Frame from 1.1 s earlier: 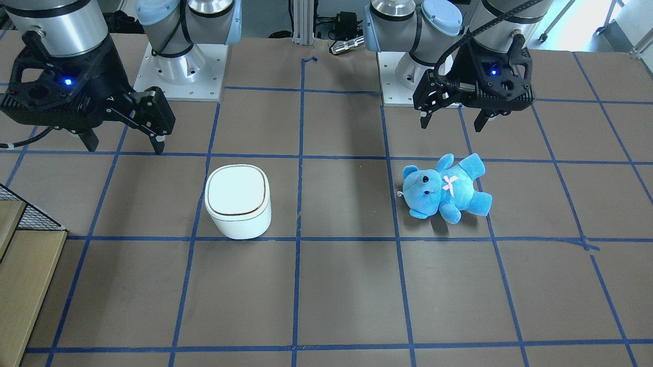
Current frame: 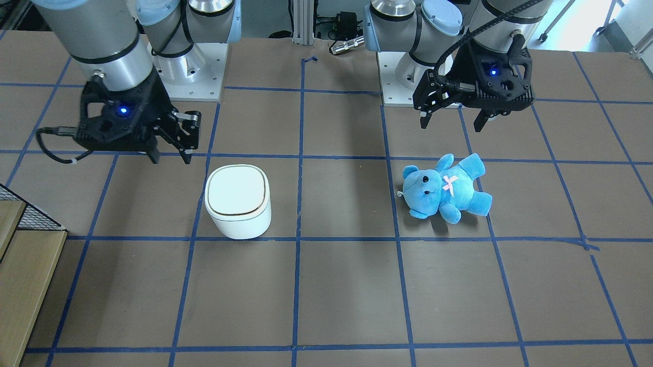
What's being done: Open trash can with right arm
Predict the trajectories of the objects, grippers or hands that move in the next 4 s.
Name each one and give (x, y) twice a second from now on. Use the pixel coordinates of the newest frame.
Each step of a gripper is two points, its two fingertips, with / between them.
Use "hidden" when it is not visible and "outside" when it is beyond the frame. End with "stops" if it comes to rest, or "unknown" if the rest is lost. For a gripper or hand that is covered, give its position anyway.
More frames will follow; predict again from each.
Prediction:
robot's right gripper: (189, 159)/(154, 158) (215, 177)/(214, 177) (222, 187)/(222, 187) (223, 188)/(222, 188) (223, 188)/(223, 188) (224, 184)/(206, 185) (195, 172)/(139, 173) (163, 167)/(105, 166) (165, 159)/(107, 158)

